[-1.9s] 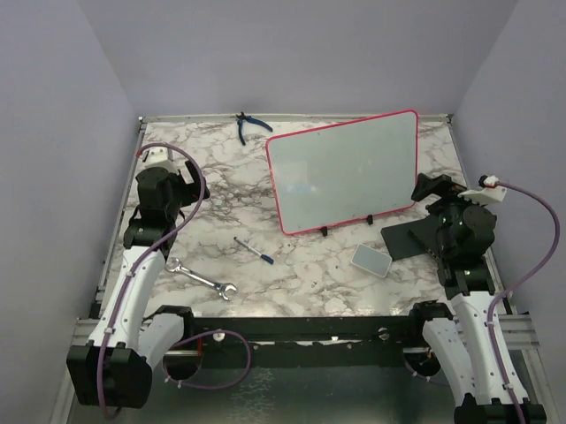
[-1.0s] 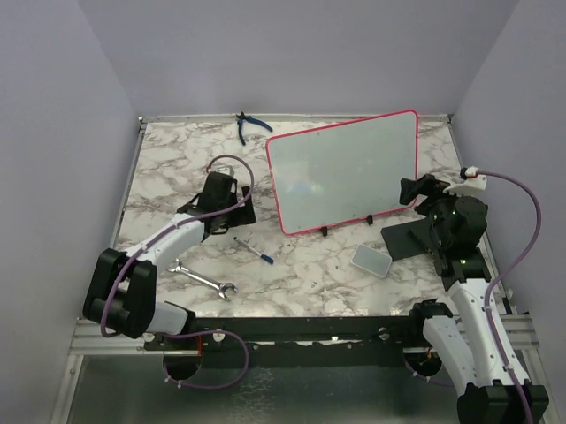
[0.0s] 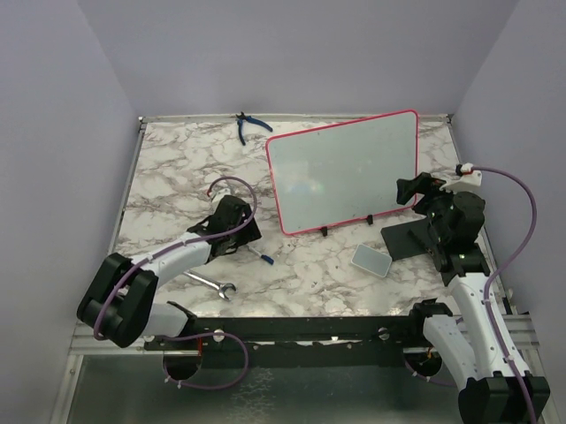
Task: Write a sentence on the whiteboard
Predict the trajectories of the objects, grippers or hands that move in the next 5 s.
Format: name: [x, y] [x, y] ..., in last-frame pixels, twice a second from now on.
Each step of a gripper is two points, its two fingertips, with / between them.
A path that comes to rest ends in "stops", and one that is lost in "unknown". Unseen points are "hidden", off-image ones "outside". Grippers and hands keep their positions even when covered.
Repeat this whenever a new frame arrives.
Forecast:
white marker: [251, 248] [261, 245] [267, 244] hidden hidden hidden [267, 226] [294, 229] [308, 235] [313, 238] [315, 236]
blue marker cap: [267, 259] [269, 261] [269, 261] hidden hidden hidden hidden [287, 246] [292, 249] [297, 250] hidden
robot's left gripper: [239, 238]/[259, 231] [255, 234]/[273, 230] [261, 242]/[278, 241] [268, 257]/[276, 257] [269, 261]/[273, 262] [262, 263]/[264, 263] [257, 243]/[258, 244] [281, 242]/[282, 243] [292, 251]/[292, 252] [297, 251]/[298, 252] [298, 250]/[298, 251]
robot's right gripper: [400, 179]/[427, 186] [391, 179]/[415, 182] [379, 185]/[397, 186] [378, 186]/[396, 186] [377, 187]/[395, 189] [364, 196]/[380, 196] [322, 202]/[330, 202] [320, 203]/[325, 200] [317, 224]/[320, 224] [314, 230]/[316, 231] [313, 235]/[314, 235]

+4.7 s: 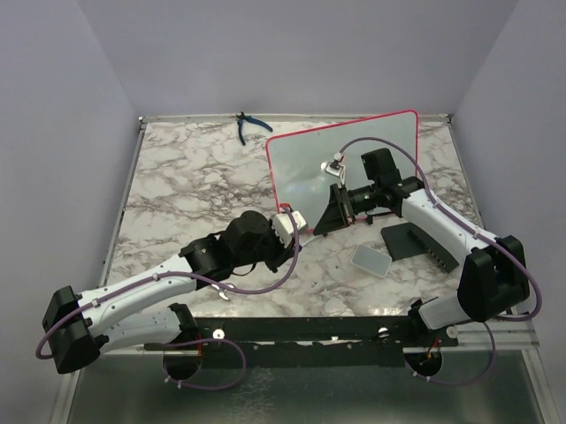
white marker: [315, 238] [316, 235] [317, 233] [318, 208] [319, 196] [322, 195] [322, 196] [322, 197] [322, 200] [322, 207] [322, 201]
blue marker cap: [298, 249] hidden hidden [298, 195] [300, 194] [303, 193] [303, 195] [303, 196] [303, 200] [303, 206] [282, 188]
robot's left gripper: [297, 251]/[298, 252] [298, 250]/[298, 251] [284, 229]/[306, 252] [268, 184]/[292, 189] [285, 190]/[301, 191] [297, 188]/[305, 191] [301, 191]/[305, 192] [304, 192]/[305, 192] [302, 194]/[302, 194] [301, 200]/[301, 200] [281, 183]/[281, 184]
robot's right gripper: [314, 233]/[315, 233] [313, 235]/[313, 235] [313, 233]/[314, 232] [320, 201]/[320, 201] [328, 193]/[328, 192] [327, 193]/[327, 193] [326, 195]/[326, 195] [326, 195]/[326, 195] [328, 198]/[327, 197] [329, 204]/[328, 203] [336, 200]/[336, 200]

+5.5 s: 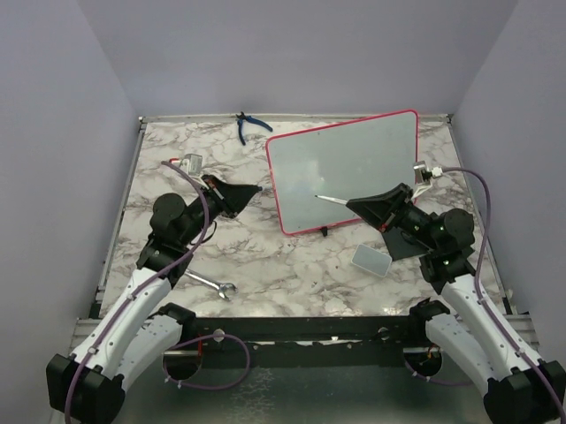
white marker: [336, 201] [343, 196] [340, 197] [337, 199] [331, 194] [319, 175] [310, 164] [306, 161] stops
blue marker cap: [256, 189] hidden hidden hidden [267, 265] stops
robot's left gripper: [256, 185]/[256, 185] [253, 228]/[253, 228] [256, 247]/[256, 246] [251, 251]/[265, 251] [243, 204]/[266, 202] [256, 148]/[272, 149] [266, 148]/[277, 149] [269, 149]/[276, 150] stops
robot's right gripper: [349, 201]/[349, 200] [355, 197]/[356, 197] [353, 198]/[354, 197] [349, 199]/[350, 199] [340, 194]/[342, 193] [325, 176]/[326, 175] [314, 163]/[315, 163] [309, 160]/[311, 160] stops

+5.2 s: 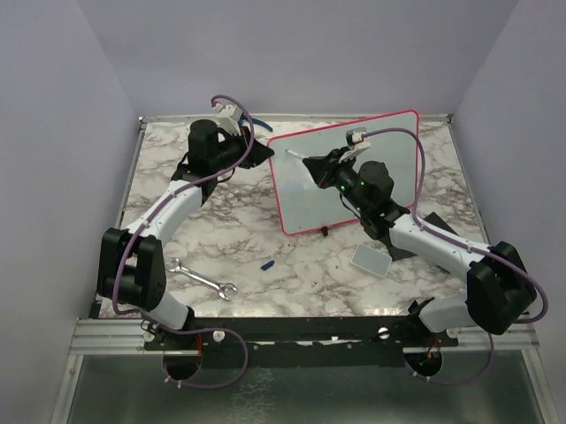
white marker: [303, 159] [300, 163] [300, 166] [305, 166] [305, 171] [302, 174] [304, 174] [308, 173] [312, 171] [309, 168] [309, 167]
robot's right gripper: [306, 158]/[308, 158] [302, 160]/[304, 160] [304, 165]/[306, 165] [310, 165]/[312, 165] [308, 170]/[309, 169] [304, 173]/[305, 173] [313, 169]/[314, 168] [318, 168]/[319, 168] [315, 170]/[317, 169] [311, 166]/[313, 165] [312, 166]/[314, 165]

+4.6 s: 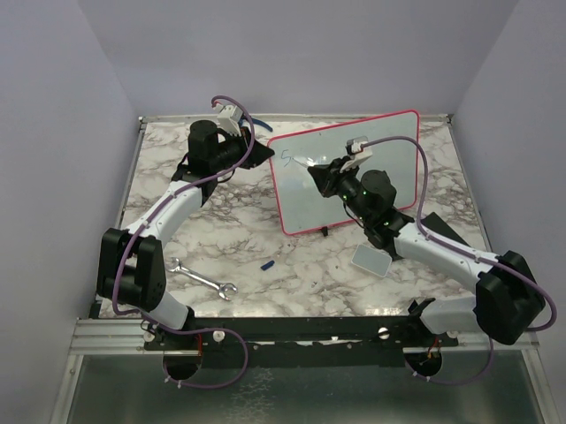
white marker: [309, 167] [309, 168] [309, 170] [309, 169] [310, 168] [312, 169] [313, 169] [314, 166] [315, 169] [317, 172] [321, 170]
robot's right gripper: [312, 166]/[313, 165] [312, 166]/[314, 166] [312, 170]/[314, 170] [313, 168]/[314, 168] [314, 166]/[316, 166] [315, 169]/[317, 169] [316, 170]/[317, 170] [317, 165]/[318, 164] [318, 167]/[319, 166] [319, 169]/[321, 169] [324, 169]/[326, 169]

